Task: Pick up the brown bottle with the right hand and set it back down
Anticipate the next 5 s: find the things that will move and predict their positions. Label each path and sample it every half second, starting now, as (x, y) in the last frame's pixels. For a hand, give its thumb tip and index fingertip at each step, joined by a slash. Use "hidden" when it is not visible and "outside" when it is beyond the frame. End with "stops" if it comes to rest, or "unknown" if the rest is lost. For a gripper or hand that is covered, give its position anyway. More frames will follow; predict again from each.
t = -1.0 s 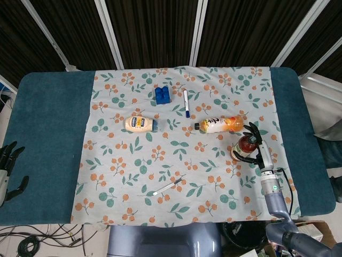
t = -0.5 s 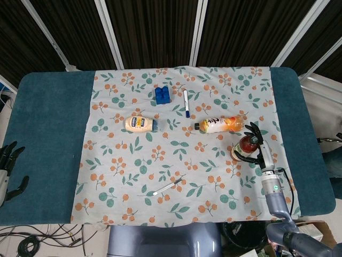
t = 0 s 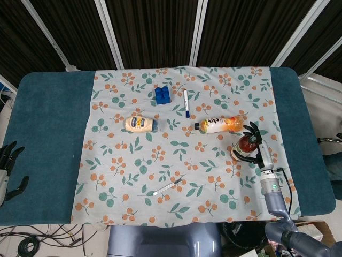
brown tea bottle: (244, 148) (243, 148) (242, 145) (242, 132) (246, 122) (258, 120) (252, 124) (241, 128) (228, 138) (235, 139) (241, 136)
right robot hand: (234, 150)/(243, 126) (236, 147)/(240, 131) (235, 144)/(235, 136) (237, 133)/(233, 124) (248, 119)/(234, 112) (259, 119)/(245, 111) (251, 133)/(244, 112) (236, 138)/(231, 116) (223, 140)/(215, 129) (234, 140)/(219, 132) (233, 144)/(230, 125)

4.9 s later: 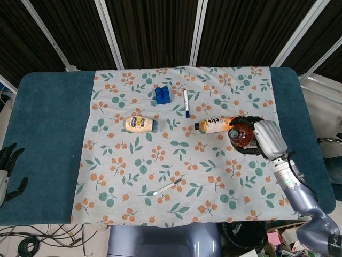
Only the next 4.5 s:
brown tea bottle: (241, 135) (242, 137) (235, 145) (231, 148) (231, 145) (227, 146) (224, 150) (229, 156) stops
right robot hand: (232, 143)/(229, 125) (239, 148)/(235, 127) (229, 149)/(225, 136) (223, 149)/(220, 140) (221, 145)/(221, 136) (218, 146)/(219, 134) (214, 152)/(219, 131) (227, 153)/(237, 122) (260, 166)/(266, 131) (288, 183)/(290, 149)

